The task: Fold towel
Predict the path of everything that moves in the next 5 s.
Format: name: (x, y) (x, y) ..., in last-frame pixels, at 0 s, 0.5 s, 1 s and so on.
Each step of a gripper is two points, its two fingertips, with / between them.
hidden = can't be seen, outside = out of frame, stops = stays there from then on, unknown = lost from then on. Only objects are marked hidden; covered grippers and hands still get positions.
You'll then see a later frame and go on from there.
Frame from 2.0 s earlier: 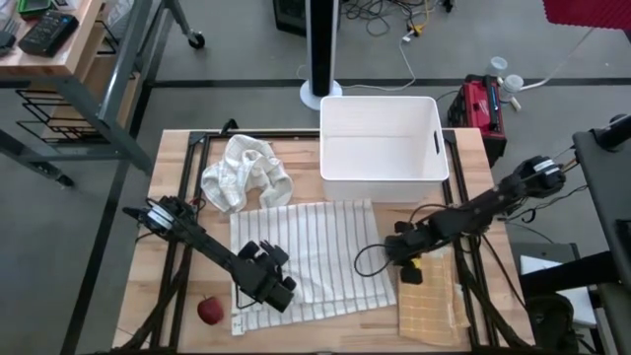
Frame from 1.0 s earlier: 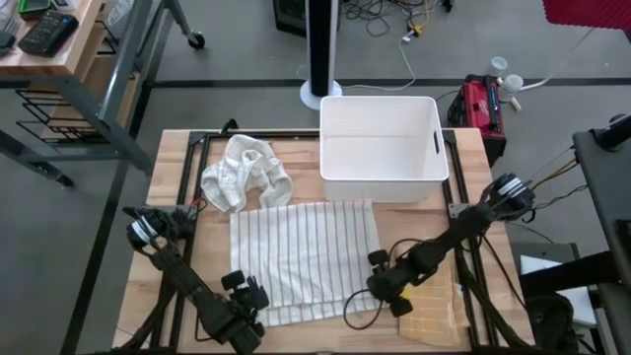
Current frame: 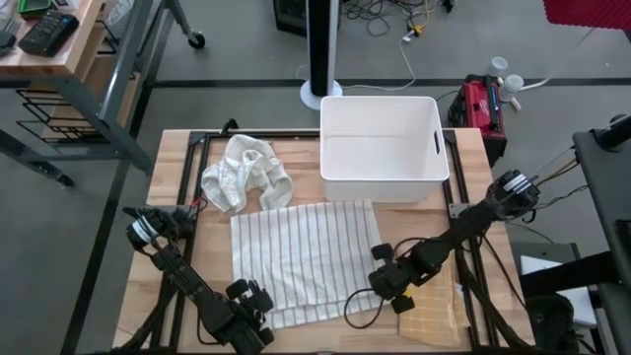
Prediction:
robot's left gripper: (261, 309)/(262, 313) (257, 305)/(259, 310) (262, 313)/(264, 319) (258, 310)/(260, 315) (253, 311)/(253, 311) (252, 310)/(252, 310) (250, 304)/(252, 314) (247, 308)/(249, 315) (253, 315)/(255, 321) (257, 303)/(259, 310) (254, 295)/(256, 301)
robot's right gripper: (379, 284)/(379, 283) (380, 280)/(380, 280) (380, 278)/(380, 278) (381, 277)/(381, 277) (381, 276)/(381, 276) (380, 275)/(380, 275) (380, 275)/(380, 275) (380, 275)/(380, 275) (373, 268)/(373, 268) (375, 256)/(375, 256) (377, 251)/(377, 251)

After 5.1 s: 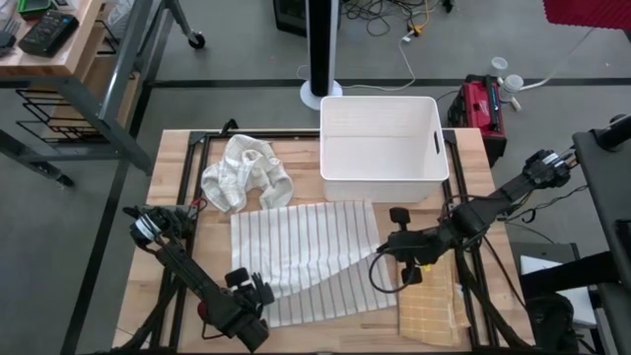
robot's left gripper: (253, 294)/(255, 300) (247, 296)/(247, 296) (240, 301)/(240, 301) (248, 314)/(248, 314) (250, 327)/(250, 327) (253, 329)/(253, 329) (254, 319)/(254, 319) (257, 317)/(257, 317) (257, 316)/(257, 316) (256, 318)/(256, 318) (265, 334)/(265, 334)
robot's right gripper: (377, 251)/(377, 251) (382, 253)/(382, 253) (396, 271)/(396, 271) (402, 278)/(402, 278) (405, 288)/(405, 288) (397, 304)/(397, 304) (389, 320)/(382, 312) (382, 313)/(378, 306) (387, 311)/(387, 311) (402, 299)/(402, 299) (407, 299)/(407, 299)

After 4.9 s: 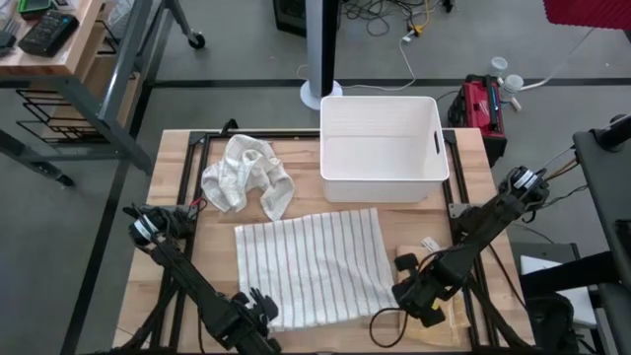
white striped towel: (313, 270) (312, 273) (307, 278) (310, 281) (313, 287) (310, 290) (310, 289) (310, 289) (310, 284) stops
robot's left gripper: (263, 331)/(263, 331) (251, 339)/(251, 339) (258, 340)/(258, 340) (253, 344)/(253, 344) outside outside (255, 353)/(255, 353) (266, 346)/(268, 347) (252, 328)/(261, 338) (248, 284)/(255, 290) (233, 267)/(237, 269)
robot's right gripper: (407, 297)/(407, 297) (405, 297)/(405, 297) (373, 289)/(373, 289) (379, 284)/(379, 284) (388, 289)/(388, 289) (383, 282)/(383, 282) (359, 286)/(359, 286) (335, 288)/(335, 288) (341, 273)/(341, 273) (339, 274)/(339, 274) (352, 274)/(352, 274)

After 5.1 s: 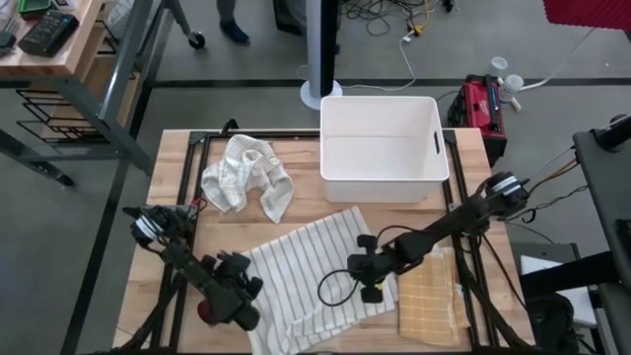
white striped towel: (312, 284) (312, 281) (300, 276) (291, 271) stops
robot's left gripper: (229, 262)/(232, 263) (226, 257)/(229, 258) (264, 284)/(266, 285) (237, 259)/(239, 260) (241, 258)/(243, 259) (243, 259)/(245, 260) stops
robot's right gripper: (354, 274)/(354, 274) (369, 268)/(369, 268) (362, 269)/(362, 269) (365, 276)/(365, 276) (369, 294)/(369, 294) (369, 307)/(363, 298) (366, 312)/(360, 304) (365, 312)/(364, 311) stops

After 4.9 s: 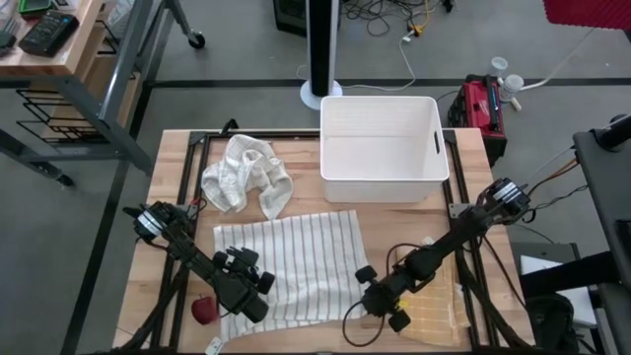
robot's right gripper: (368, 314)/(365, 310) (368, 316)/(365, 312) (369, 322)/(362, 312) (365, 318)/(362, 314) (368, 315)/(368, 314) (376, 308)/(376, 307) (380, 311)/(379, 311) (391, 305)/(386, 296) (372, 275)/(371, 270) (362, 272)/(362, 272) (370, 263)/(370, 263)

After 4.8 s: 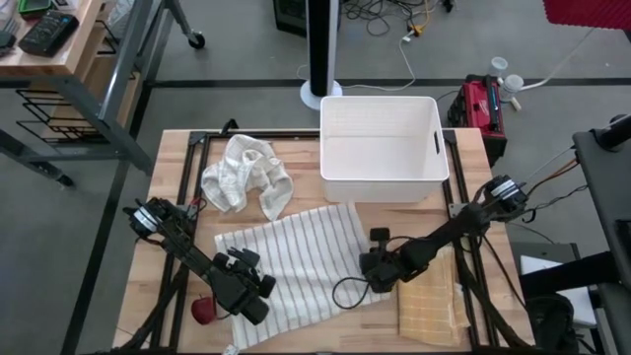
white striped towel: (298, 274) (299, 274) (303, 277) (306, 278) (308, 277) (310, 276) (310, 276) (311, 276) (311, 279) stops
robot's left gripper: (247, 265)/(249, 266) (270, 282)/(272, 283) (276, 289)/(278, 291) (302, 303)/(303, 305) (302, 304)/(303, 306) (299, 289)/(301, 291) (309, 299)/(310, 301) (311, 295)/(312, 297) (312, 305)/(312, 308) (310, 310)/(311, 312) (308, 309)/(308, 311)
robot's right gripper: (367, 257)/(367, 257) (375, 275)/(375, 275) (378, 290)/(378, 290) (367, 275)/(367, 275) (362, 256)/(362, 256) (356, 271)/(356, 271) (349, 271)/(349, 271) (342, 257)/(342, 257) (341, 239)/(341, 239) (349, 229)/(349, 229) (347, 238)/(347, 238)

